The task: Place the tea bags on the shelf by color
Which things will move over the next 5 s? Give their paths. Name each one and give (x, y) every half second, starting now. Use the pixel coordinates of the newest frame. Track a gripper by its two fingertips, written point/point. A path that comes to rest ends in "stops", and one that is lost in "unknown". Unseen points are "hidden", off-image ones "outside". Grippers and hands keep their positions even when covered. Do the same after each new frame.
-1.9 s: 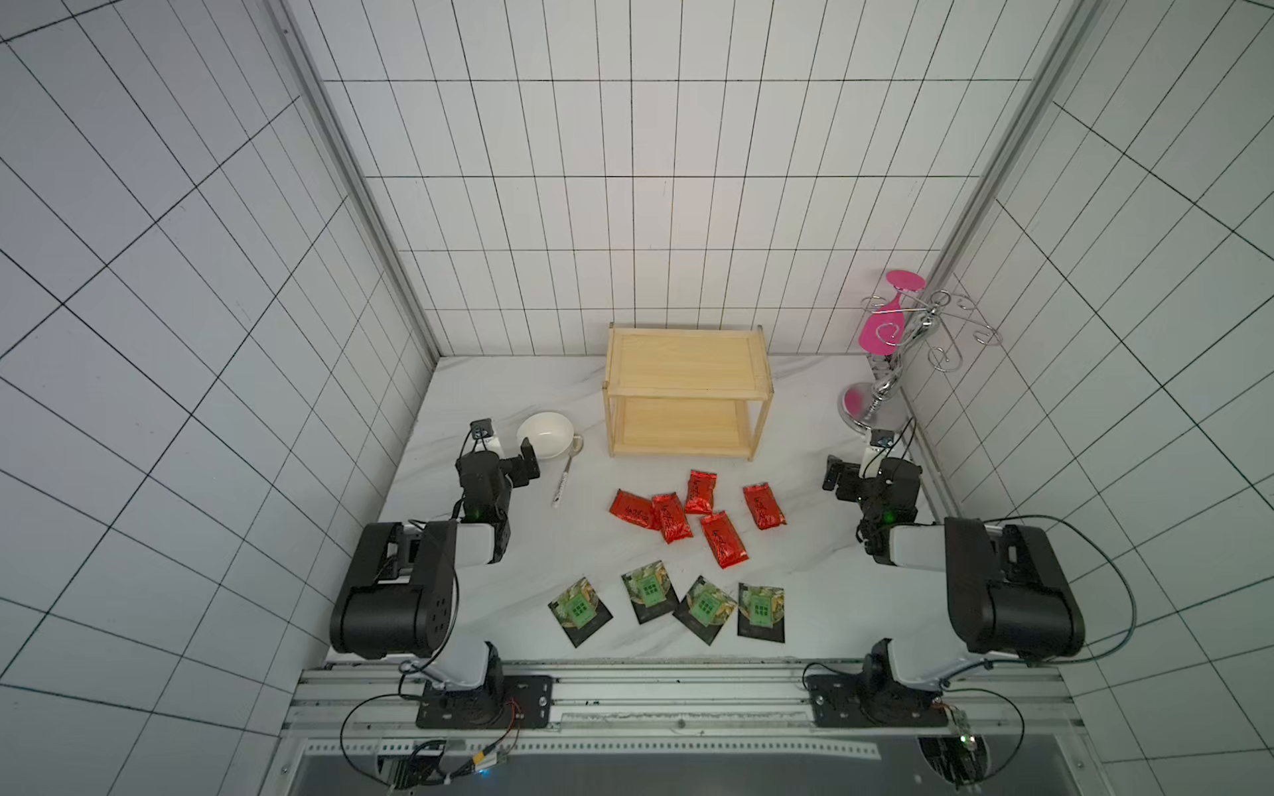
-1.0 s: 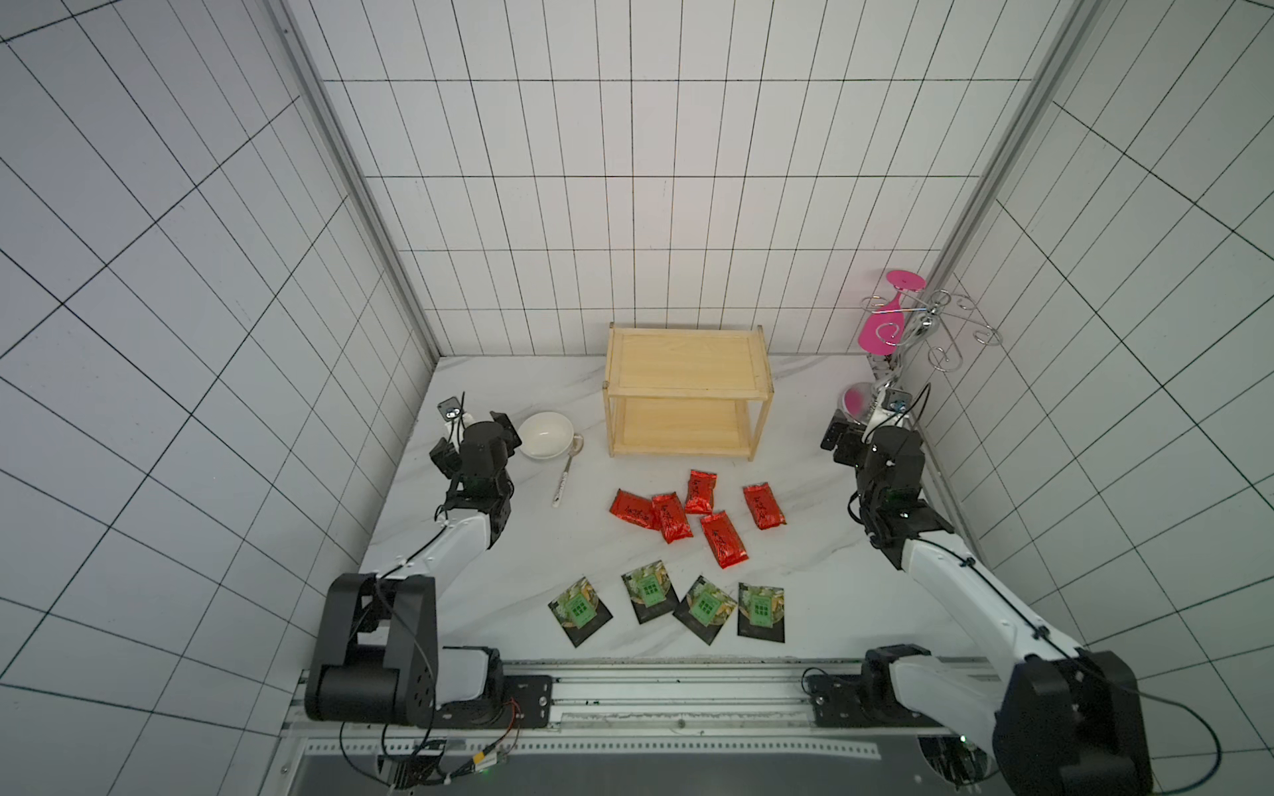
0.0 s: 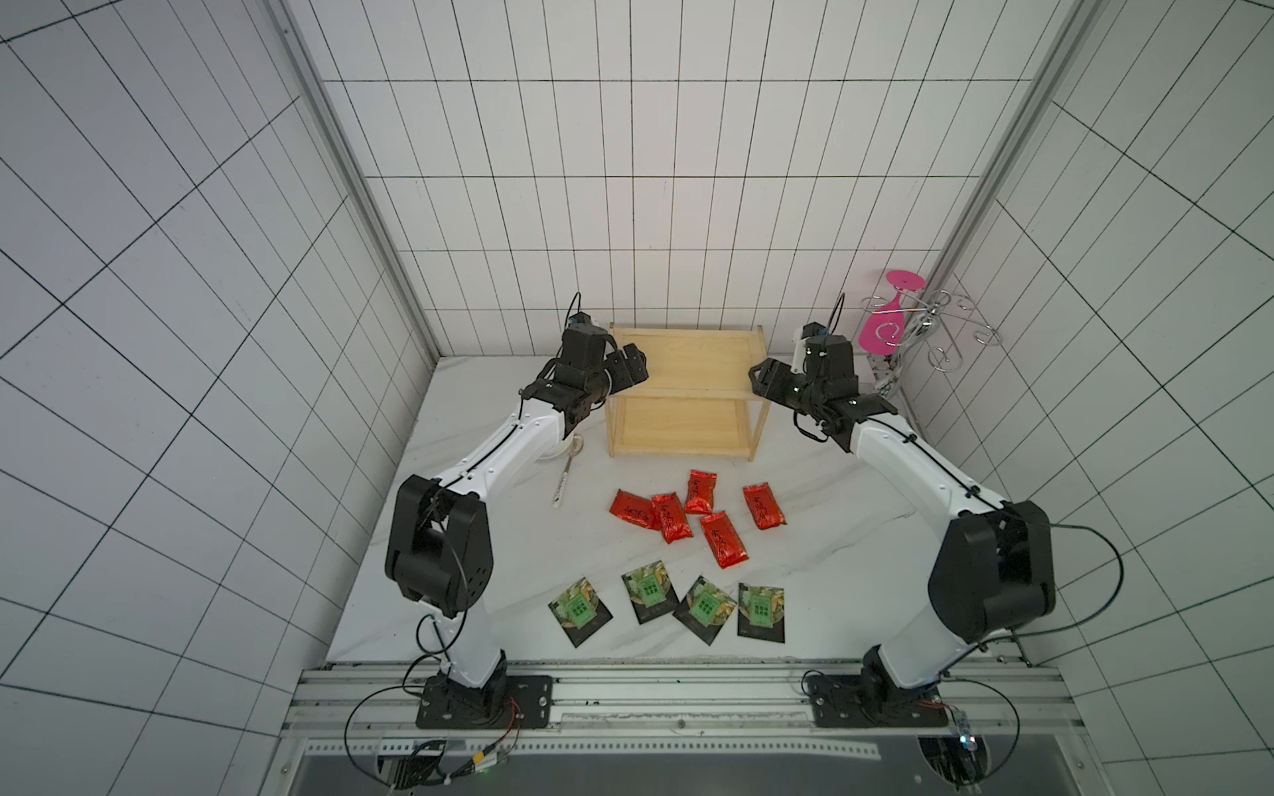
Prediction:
robot's left gripper: (606, 374)/(645, 357) (613, 360)/(650, 344) (611, 356)/(646, 338) (582, 344)/(621, 324) (601, 401)/(648, 388) (600, 442)/(646, 432) (605, 451)/(652, 442) (598, 454)/(644, 443) (588, 450)/(634, 437) (582, 444)/(627, 430) (580, 444)/(626, 430)
robot's right gripper: (749, 371)/(774, 381) (741, 352)/(763, 361) (735, 350)/(757, 359) (747, 348)/(775, 357) (770, 426)/(803, 432) (754, 500)/(792, 501) (747, 513)/(781, 511) (753, 512)/(783, 511) stops

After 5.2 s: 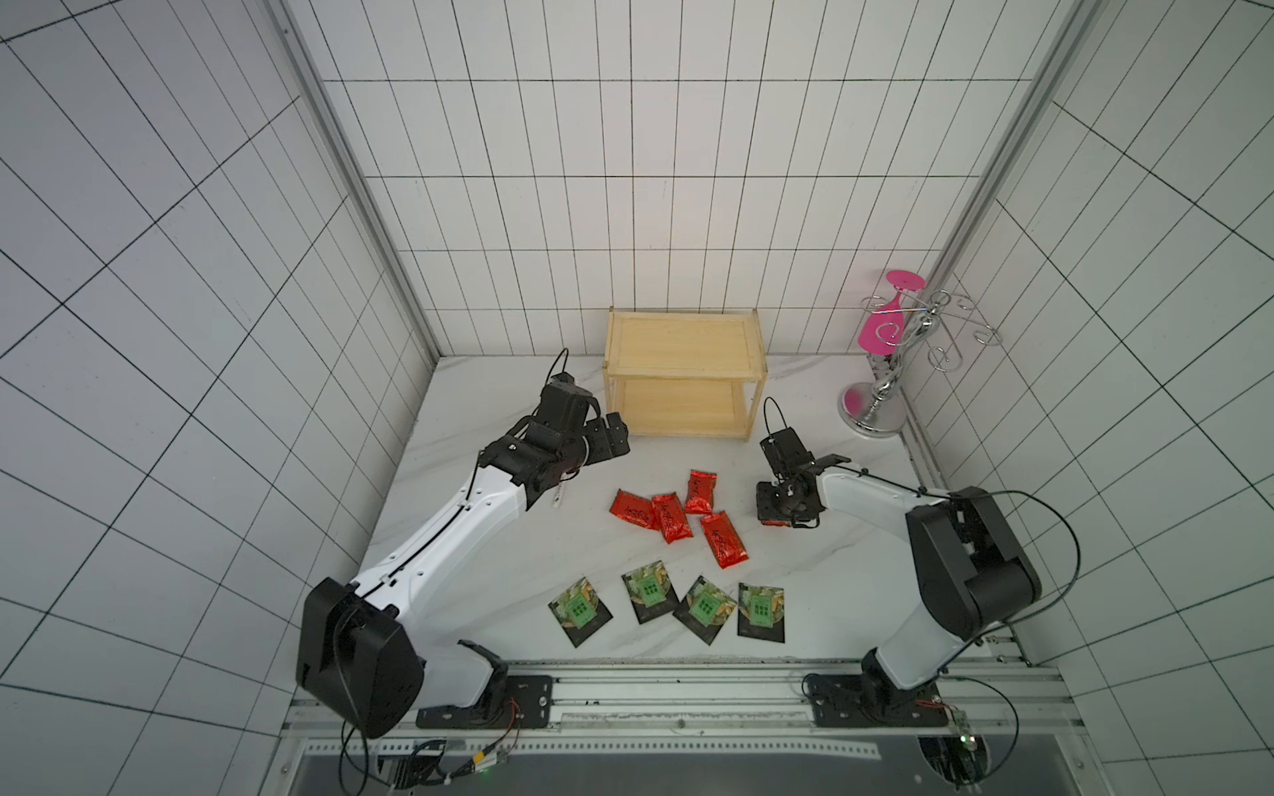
red tea bag: (772, 503) (780, 477) (784, 401) (758, 344) (742, 332) (739, 343) stops
robot's left gripper: (579, 444)/(625, 430) (570, 441)/(617, 426) (567, 439)/(614, 424) (562, 445)/(608, 429) (561, 440)/(608, 426) (566, 444)/(613, 431) (565, 442)/(612, 429) (571, 452)/(618, 439) (579, 468)/(626, 455) stops
robot's right gripper: (760, 511)/(783, 512) (768, 486)/(792, 488) (772, 409)/(797, 412) (745, 348)/(768, 350) (733, 340)/(755, 340) (732, 348)/(755, 347) (726, 345)/(757, 344) (731, 384)/(767, 381) (699, 515)/(730, 505) (703, 547)/(736, 536) (709, 544)/(740, 536)

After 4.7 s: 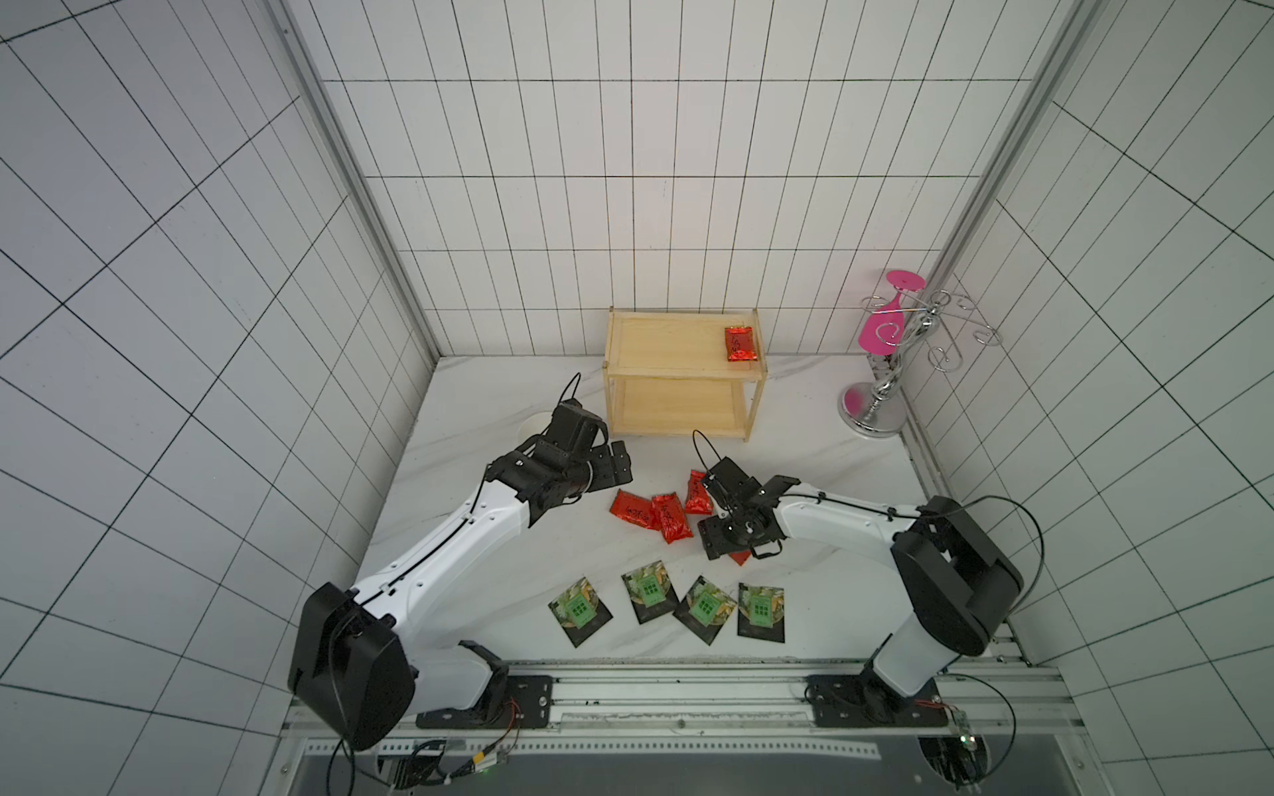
red tea bag: (731, 537) (729, 537) (715, 547) (708, 553) (711, 552) (722, 545) (732, 493) (724, 433) (717, 373) (712, 339) (711, 343)
robot's right gripper: (705, 547)/(737, 538) (707, 539)/(738, 531) (700, 549)/(732, 541) (688, 554)/(724, 542) (690, 553)/(717, 542) (703, 545)/(727, 537) (727, 430)/(751, 429) (707, 342)/(730, 340) stops

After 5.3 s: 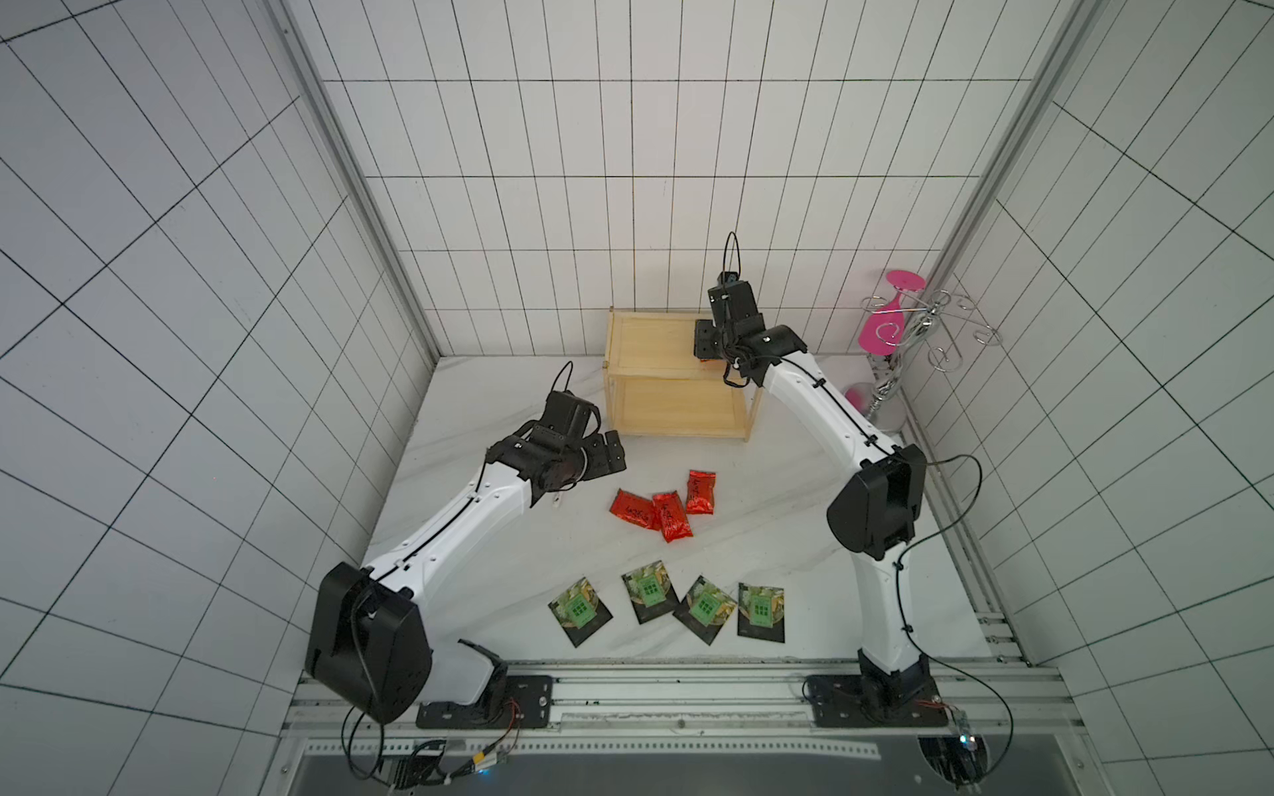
red tea bag: (701, 492) (701, 492) (701, 492) (701, 492) (701, 492) (700, 492) (699, 492) (699, 492) (687, 452) (672, 390) (666, 336)
robot's left gripper: (576, 466)/(622, 453) (582, 467)/(627, 454) (660, 474)/(701, 474) (679, 495)/(715, 499) (685, 489)/(720, 492) (687, 496)/(719, 499) (689, 495)/(715, 497) (689, 494)/(713, 496) (689, 460)/(714, 460) (656, 380)/(678, 377) (661, 343)/(680, 337)
robot's right gripper: (702, 332)/(729, 332) (707, 325)/(736, 325) (764, 445)/(794, 447) (777, 481)/(805, 485) stops

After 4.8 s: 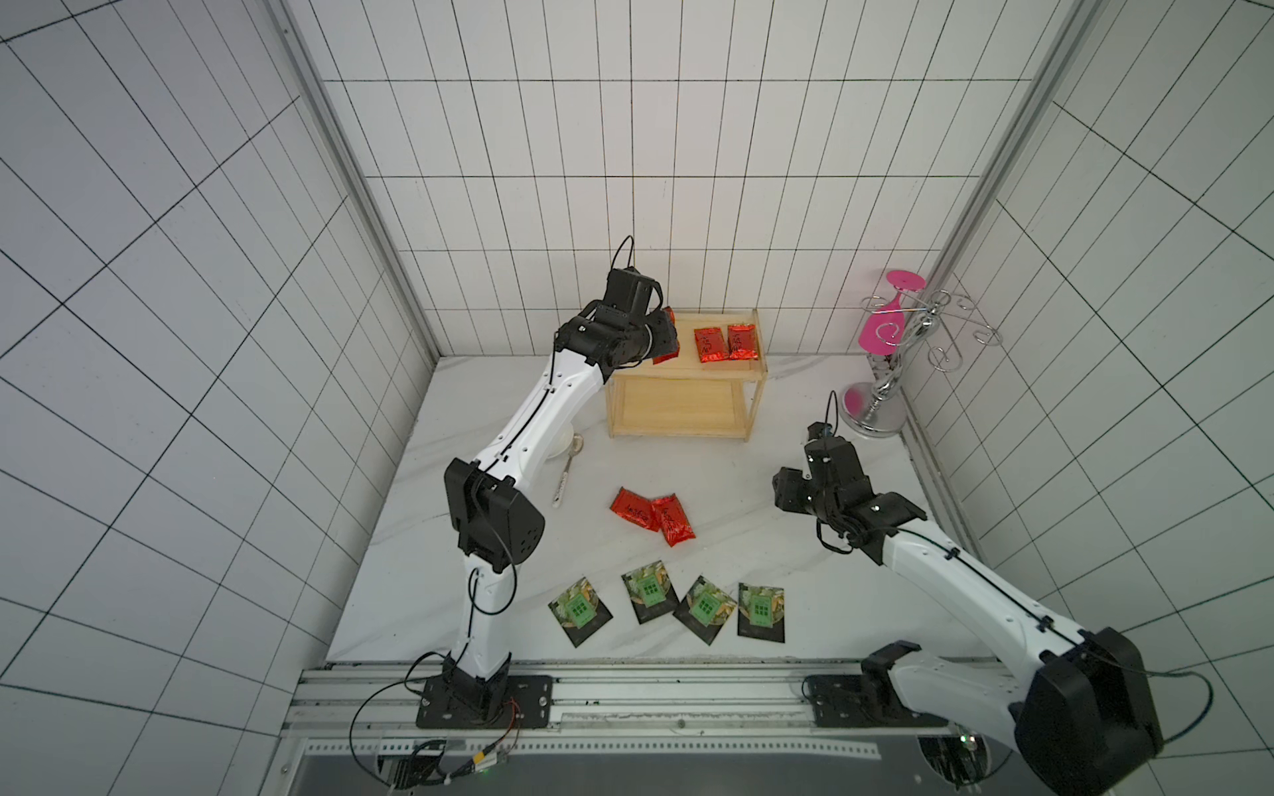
robot's left gripper: (657, 339)/(677, 333) (667, 340)/(685, 334) (669, 343)/(691, 336) (678, 346)/(703, 337) (641, 353)/(670, 344) (650, 477)/(685, 471) (660, 519)/(699, 511) (662, 516)/(697, 509) (670, 512)/(705, 508) (668, 514)/(712, 514) (673, 522)/(706, 522)

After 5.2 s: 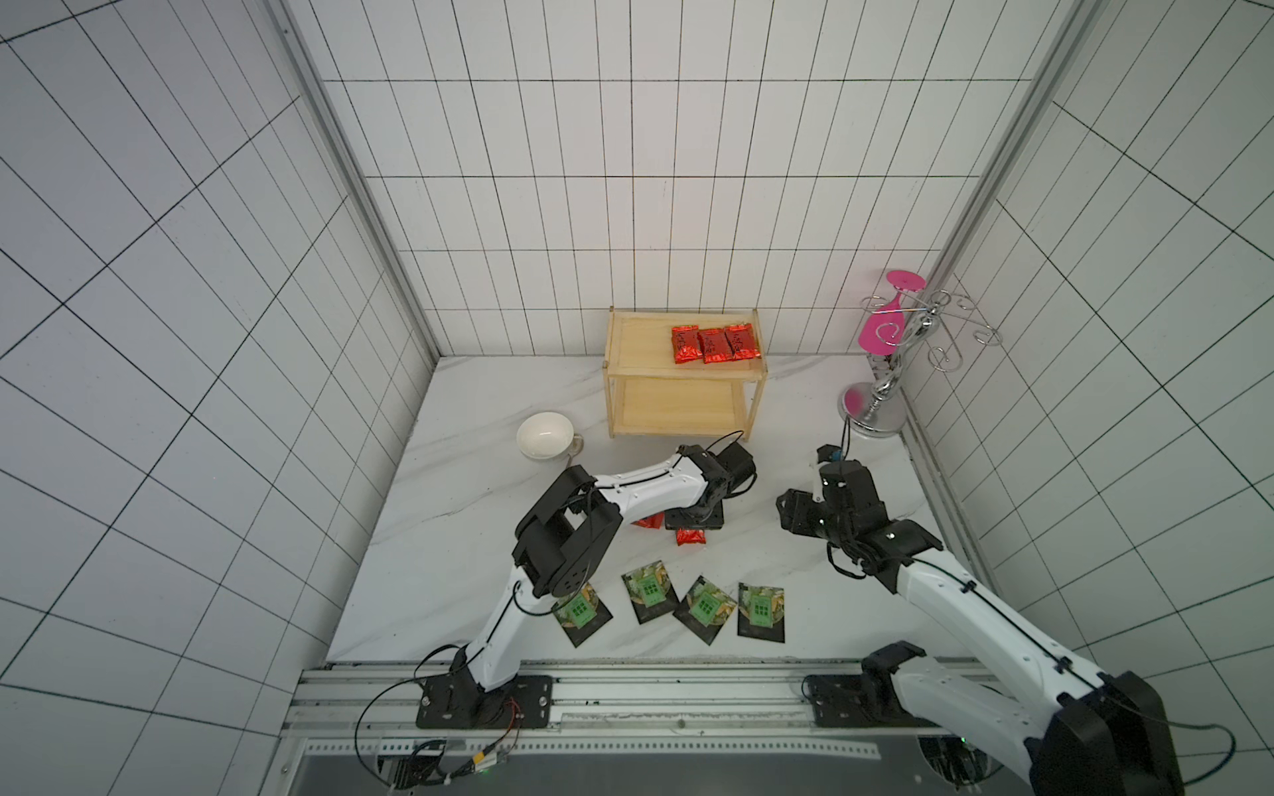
red tea bag: (689, 521) (691, 515) (677, 438) (660, 370) (653, 340) stops
robot's left gripper: (676, 522)/(703, 522) (678, 514)/(704, 514) (666, 436)/(691, 434) (641, 338)/(666, 332) (640, 337)/(665, 333) (641, 338)/(670, 333) (628, 340)/(661, 333) (591, 481)/(621, 468) (612, 516)/(636, 503) (615, 513)/(638, 499) (627, 499)/(649, 486)
robot's right gripper: (778, 502)/(805, 506) (778, 501)/(805, 506) (776, 503)/(803, 507) (772, 510)/(798, 514) (770, 511)/(796, 515) (767, 513)/(793, 517) (766, 508)/(791, 512) (724, 509)/(747, 509) (679, 500)/(696, 500) (663, 502)/(670, 503) (658, 509)/(664, 510)

